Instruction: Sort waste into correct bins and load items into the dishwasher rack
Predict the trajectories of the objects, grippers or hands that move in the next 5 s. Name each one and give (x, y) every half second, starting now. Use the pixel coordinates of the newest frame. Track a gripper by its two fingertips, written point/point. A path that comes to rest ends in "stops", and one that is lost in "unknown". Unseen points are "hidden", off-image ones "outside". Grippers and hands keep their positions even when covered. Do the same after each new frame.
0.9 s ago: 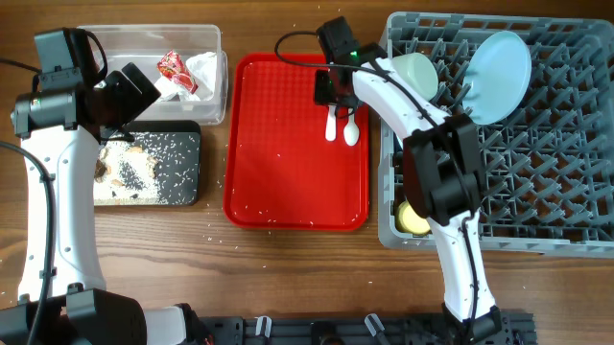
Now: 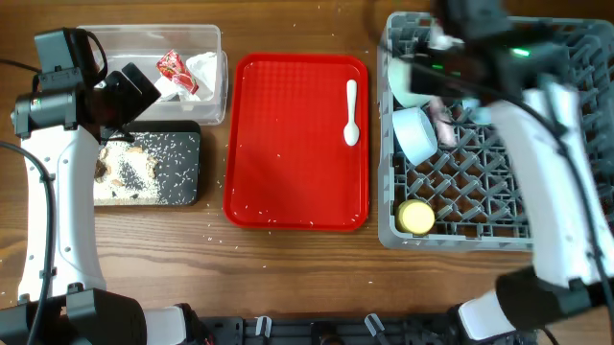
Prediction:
white plastic fork: (440, 115) (456, 172) hidden hidden hidden hidden hidden (456, 172) stops
white plastic spoon: (351, 114) (351, 114) (350, 114) (349, 114) (343, 115) (341, 115) (337, 115) hidden (455, 131) stops
robot's right gripper: (424, 73)/(426, 73) (446, 111)/(476, 118) (318, 105)/(347, 104) (338, 135)/(360, 137) (341, 131)/(348, 131) (335, 118)/(351, 118) (332, 134)/(337, 134) (454, 71)/(457, 71) (447, 130)/(483, 128) (518, 90)/(603, 90) (463, 148)/(524, 148)

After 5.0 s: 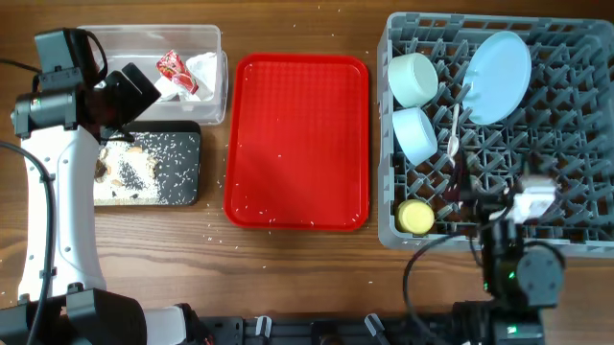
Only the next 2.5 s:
robot's left gripper: (109, 125)/(148, 90) (109, 125)/(148, 90) (113, 117)/(151, 85) (155, 183)/(199, 175) (150, 188)/(195, 179) (150, 188)/(195, 179)
robot's right gripper: (463, 148)/(524, 148) (444, 174)/(497, 174) stops

